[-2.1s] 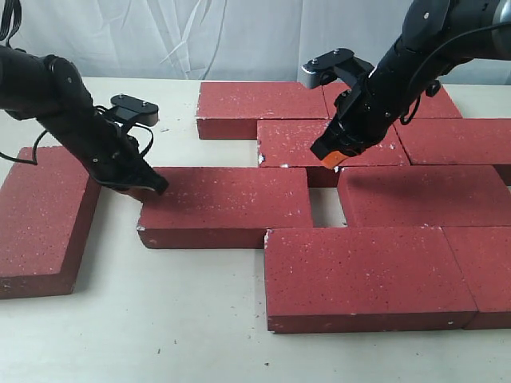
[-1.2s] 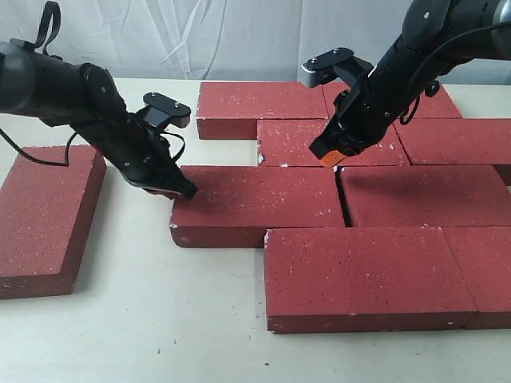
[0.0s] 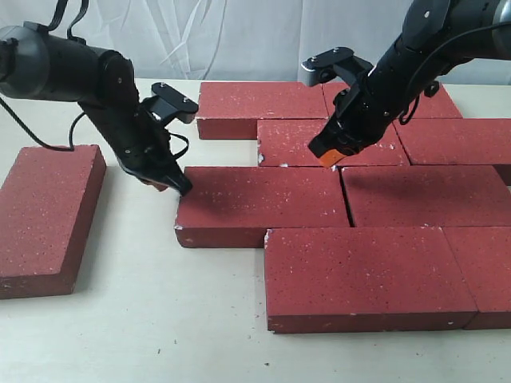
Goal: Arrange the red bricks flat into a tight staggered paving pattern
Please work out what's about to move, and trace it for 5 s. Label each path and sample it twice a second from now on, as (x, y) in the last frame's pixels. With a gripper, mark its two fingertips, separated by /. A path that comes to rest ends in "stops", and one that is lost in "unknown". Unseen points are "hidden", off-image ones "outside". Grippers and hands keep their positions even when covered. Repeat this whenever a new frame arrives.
red brick: (42, 217) (42, 217) (42, 217) (47, 215) (65, 205) (79, 196) (79, 196) (79, 196) (82, 198) (82, 174) (91, 136)
robot's left gripper: (167, 187)/(167, 187) (76, 162)/(76, 163) outside outside (18, 201)/(18, 201) (8, 170)/(8, 170) outside (31, 126)/(32, 126) (44, 140)/(44, 140) (47, 139)/(47, 140) (41, 128)/(42, 128)
robot's right gripper: (321, 163)/(321, 163) (239, 165)/(239, 165) (116, 246)/(116, 246) (53, 290)/(53, 290) (116, 257)/(116, 257) (161, 191)/(161, 191) (123, 263)/(123, 263) (125, 263)/(125, 263) (124, 258)/(124, 258) (136, 233)/(136, 233) (182, 142)/(182, 142)

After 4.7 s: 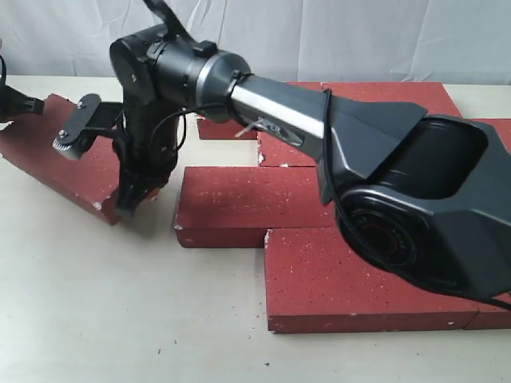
red brick: (80, 156) (98, 123) (107, 137) (115, 148) stops
robot's left gripper: (33, 119)/(33, 119) (36, 124)/(36, 124) (39, 130)/(39, 130) (44, 137)/(44, 137) (44, 135)/(44, 135) (43, 132)/(43, 132) (114, 93)/(114, 93) (144, 81)/(144, 81) (149, 110)/(149, 110) (128, 88)/(128, 88) (7, 128)/(7, 128)
robot's right gripper: (141, 199)/(141, 199) (175, 127)/(175, 127) (185, 140)/(185, 140) (199, 147)/(199, 147) (199, 128)/(199, 128) (194, 140)/(194, 140) (222, 157)/(222, 157) (254, 159)/(254, 159) (250, 139)/(250, 139) stops

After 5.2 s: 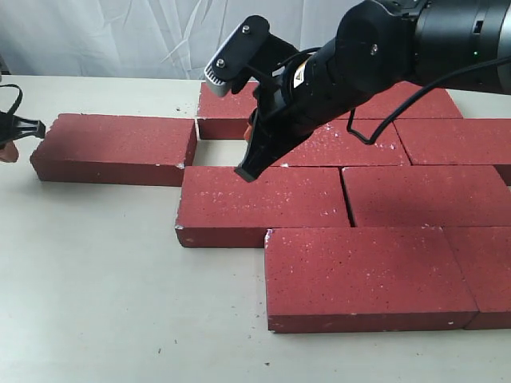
red brick: (115, 149) (115, 149) (122, 149) (129, 149) (142, 149) (163, 150) (179, 150) (183, 151) stops
robot's left gripper: (16, 157)/(16, 157) (19, 142)/(19, 142) (41, 145)/(42, 145) (55, 151)/(55, 151) (69, 152)/(69, 152) (93, 153)/(93, 153) (115, 155)/(115, 155) (115, 156)/(115, 156) (99, 154)/(99, 154) (86, 118)/(86, 118) (15, 106)/(15, 106)
robot's right gripper: (250, 140)/(250, 140) (249, 138)/(249, 138) (248, 134)/(248, 134) (248, 133)/(248, 133) (249, 133)/(249, 133) (249, 133)/(249, 133) (249, 133)/(249, 133) (249, 132)/(249, 132) (249, 132)/(249, 132) (243, 123)/(243, 123) (370, 129)/(370, 129)

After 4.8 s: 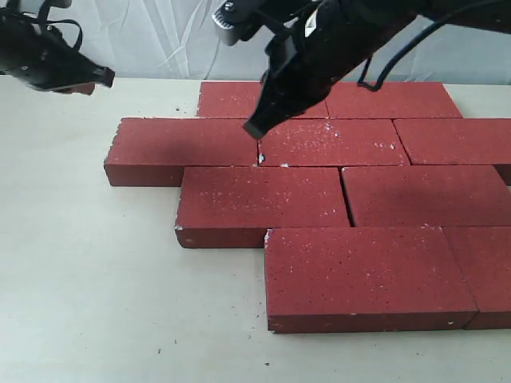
robot's left gripper: (94, 84)/(94, 85) outside outside outside outside outside outside outside outside stops
robot's right gripper: (261, 110)/(261, 110) (452, 93)/(452, 93) outside outside outside stops

